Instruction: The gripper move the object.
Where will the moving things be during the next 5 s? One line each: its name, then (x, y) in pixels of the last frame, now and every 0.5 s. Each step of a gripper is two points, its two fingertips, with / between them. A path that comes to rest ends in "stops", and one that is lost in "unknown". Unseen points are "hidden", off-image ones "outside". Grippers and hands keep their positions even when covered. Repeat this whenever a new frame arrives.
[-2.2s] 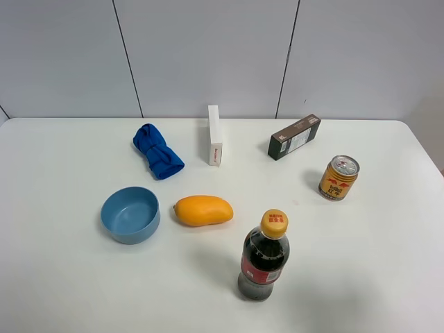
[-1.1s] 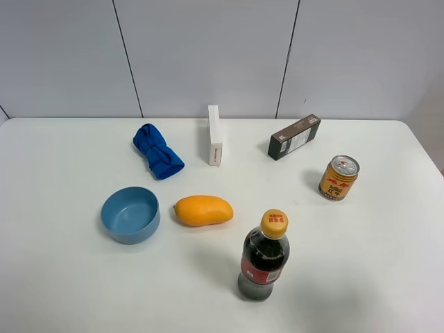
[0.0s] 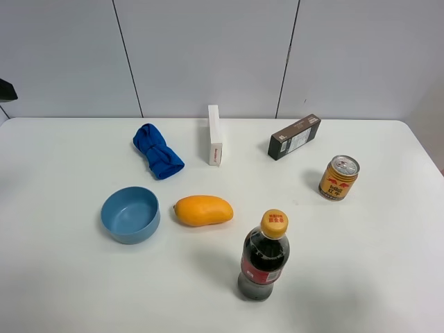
rolled blue cloth: (157, 152) (157, 152) (157, 152) (157, 152) (157, 152) (157, 152) (160, 151) (164, 149) (166, 142) (170, 97) (203, 74)
black robot gripper: outside outside outside (125, 140)/(164, 130) (128, 148)/(166, 137) (131, 156)/(168, 144) (141, 157)/(168, 148) (155, 155)/(166, 150) (157, 147)/(169, 144) (164, 102)/(176, 103) (197, 79)/(209, 83)

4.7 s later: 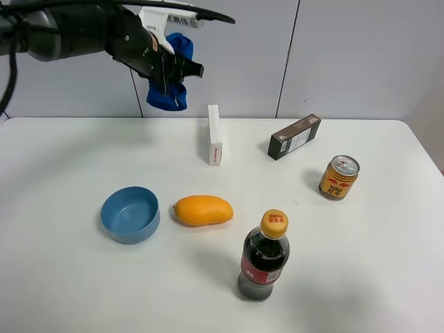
rolled blue cloth: (171, 73) (221, 74) (241, 127) (254, 147) (255, 153) (258, 156) (262, 150) (260, 153) (256, 164) (252, 174) (247, 179)
black robot gripper: (167, 78)/(180, 80) (213, 80)/(225, 85) (236, 126)/(242, 137) (249, 143)/(251, 156) (252, 150)/(252, 162) (255, 152)/(255, 164) (255, 148)/(263, 157) (254, 153)/(265, 159) (250, 162)/(261, 169) (246, 172)/(257, 178) (236, 174)/(260, 187)

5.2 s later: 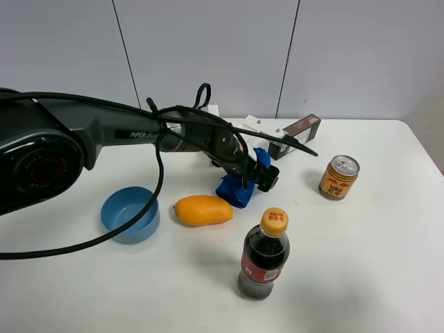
black robot gripper: (228, 171)/(266, 190) (232, 108)/(274, 124) (155, 62)/(197, 72) (43, 40)/(79, 43) outside outside outside outside outside outside outside

